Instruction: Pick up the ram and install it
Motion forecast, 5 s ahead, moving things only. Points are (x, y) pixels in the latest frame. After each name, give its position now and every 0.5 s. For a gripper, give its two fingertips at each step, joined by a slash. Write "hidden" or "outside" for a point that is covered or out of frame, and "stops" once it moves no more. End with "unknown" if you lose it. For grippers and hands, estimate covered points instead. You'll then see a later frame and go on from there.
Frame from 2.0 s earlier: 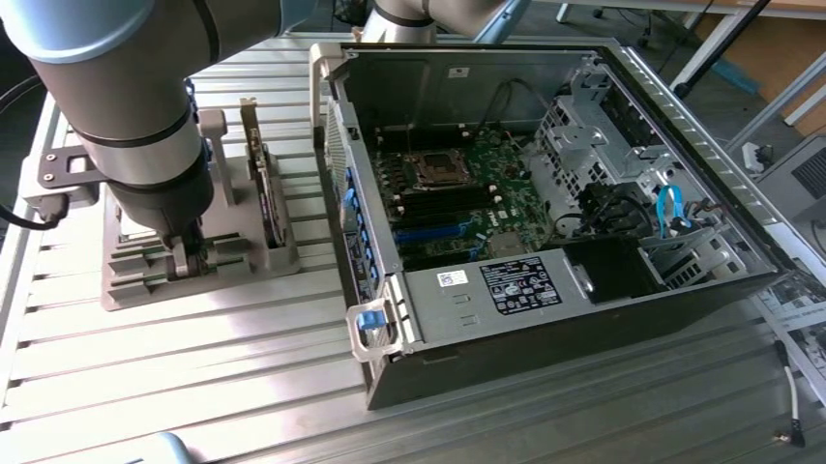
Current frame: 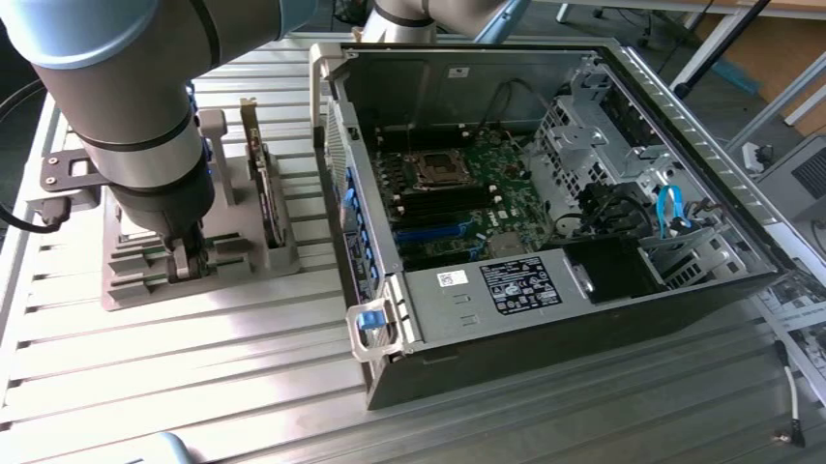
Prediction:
green RAM stick: (179, 276) (179, 276) (179, 276) (179, 276) (179, 276) (179, 274) (179, 272) (178, 270) (177, 267) (175, 263) (173, 258)
robot gripper: (191, 280)/(190, 269) (191, 279)/(190, 270) (191, 278)/(190, 271) (191, 277)/(190, 272) (191, 277)/(190, 272) (190, 276)/(189, 271) (189, 274)/(188, 270) (188, 271)/(186, 267) (186, 268)/(185, 264) (183, 263)/(182, 259) (181, 258)/(180, 254)

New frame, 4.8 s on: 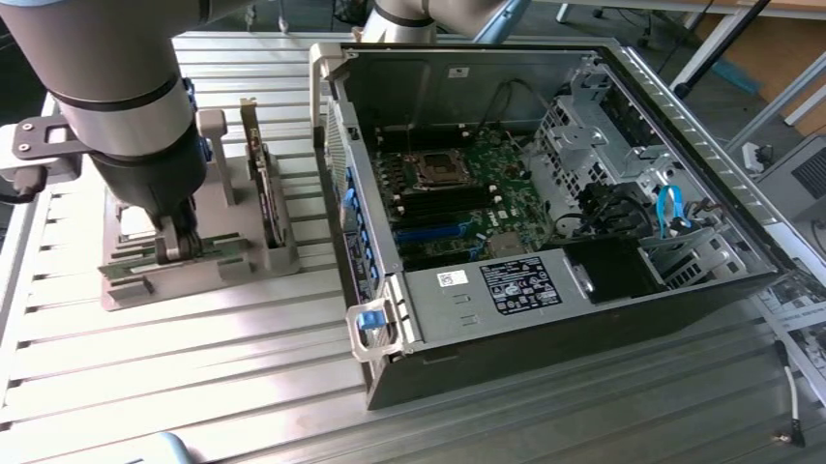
green RAM stick: (174, 260) (170, 256) (167, 251) (162, 245) (158, 239) (155, 233) (151, 227) (146, 222) (142, 215) (138, 209) (134, 202)
robot gripper: (182, 260)/(181, 256) (179, 255)/(178, 251) (177, 250)/(175, 246) (174, 244)/(172, 240) (171, 237)/(169, 233) (168, 231)/(167, 227) (166, 224)/(165, 220) (165, 216)/(164, 213) (164, 209)/(163, 205) (162, 202)/(161, 198) (160, 195)/(159, 191)

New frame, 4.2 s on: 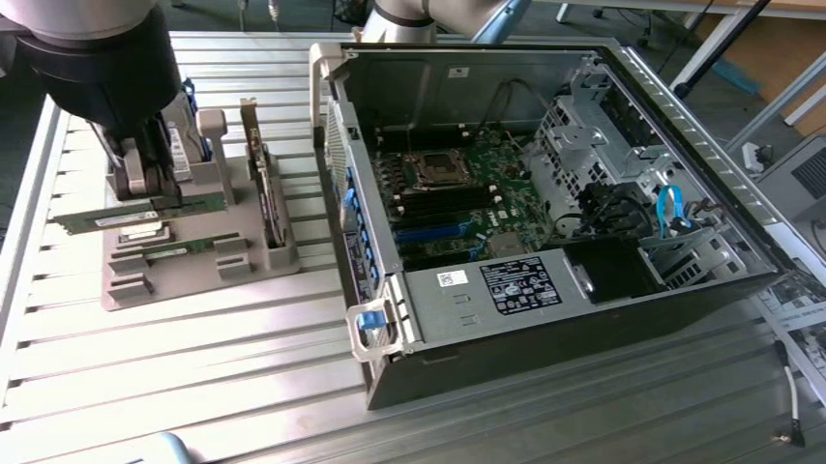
green RAM stick: (141, 213) (137, 206) (132, 199) (128, 192) (124, 186) (121, 179) (117, 173) (116, 171) (119, 171) (125, 171) (135, 171)
robot gripper: (164, 206)/(163, 202) (162, 199)/(160, 195) (159, 192)/(158, 189) (157, 186)/(156, 182) (154, 179)/(153, 175) (151, 172)/(150, 168) (148, 165)/(146, 161) (147, 164)/(146, 160) (149, 164)/(148, 160) (155, 164)/(154, 160) (164, 163)/(163, 159)

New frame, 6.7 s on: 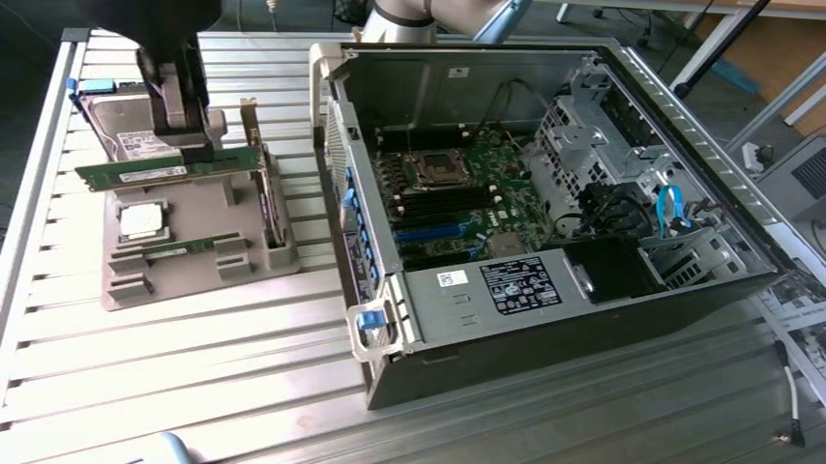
green RAM stick: (169, 169) (182, 168) (195, 167) (209, 166) (223, 165) (238, 164) (254, 162) (270, 161) (285, 160) (300, 159) (312, 159)
robot gripper: (199, 161)/(197, 157) (211, 160)/(210, 156) (224, 159)/(222, 156) (237, 159)/(236, 155) (251, 158)/(250, 154) (267, 156)/(266, 152) (283, 154)/(282, 151) (299, 154)/(298, 150) (315, 153)/(313, 149) (329, 153)/(328, 149) (341, 152)/(339, 148)

